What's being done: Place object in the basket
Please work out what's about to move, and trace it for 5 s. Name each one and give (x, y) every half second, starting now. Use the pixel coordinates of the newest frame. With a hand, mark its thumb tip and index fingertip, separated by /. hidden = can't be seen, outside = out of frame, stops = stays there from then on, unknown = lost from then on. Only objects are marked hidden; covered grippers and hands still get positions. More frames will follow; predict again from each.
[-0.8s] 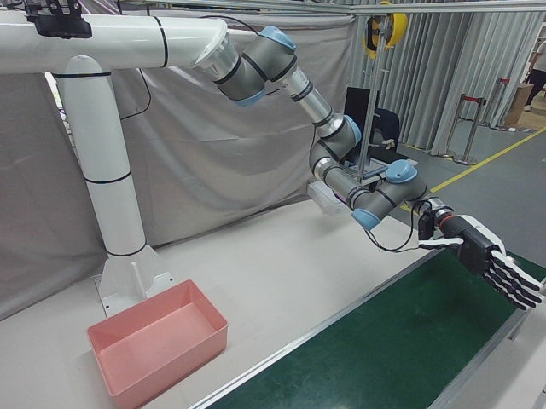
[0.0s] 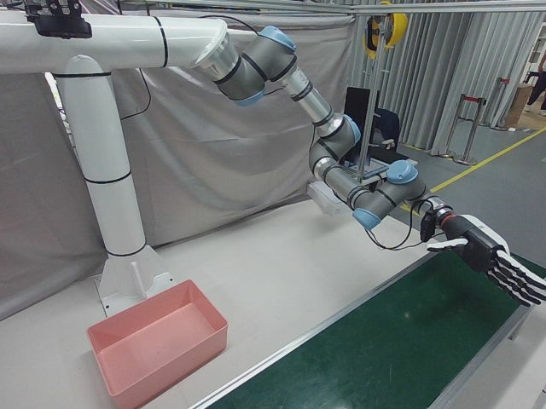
yellow-capped drink bottle: hidden hidden hidden hidden hidden hidden hidden hidden (272, 407) (294, 396) (322, 381)
robot hand: (427, 247)/(544, 287) (423, 252)/(538, 285) (408, 261)/(522, 297) (403, 266)/(514, 307) (403, 268)/(512, 315) (402, 268)/(511, 317) (399, 268)/(511, 318) (392, 277)/(503, 331) (384, 285)/(495, 345) (372, 290)/(480, 357) (359, 294)/(464, 369)

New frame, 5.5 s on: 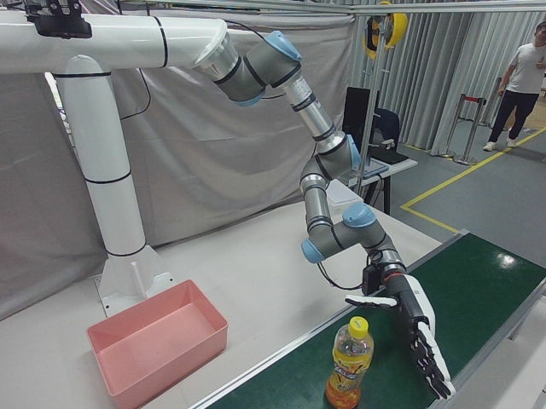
yellow-capped drink bottle: (350, 365) (368, 348) (386, 331) (345, 336) (292, 327) (227, 298) (195, 289) (169, 282) (142, 276) (161, 292) (191, 313)
robot hand: (346, 299)/(448, 381) (348, 307)/(415, 353) (351, 314)/(383, 326) (316, 321)/(334, 329) (268, 312)/(274, 322) (204, 279)/(203, 297) (179, 263)/(169, 285) (160, 251)/(142, 274) (141, 239)/(114, 264) (140, 228)/(105, 267) (143, 219)/(102, 274)

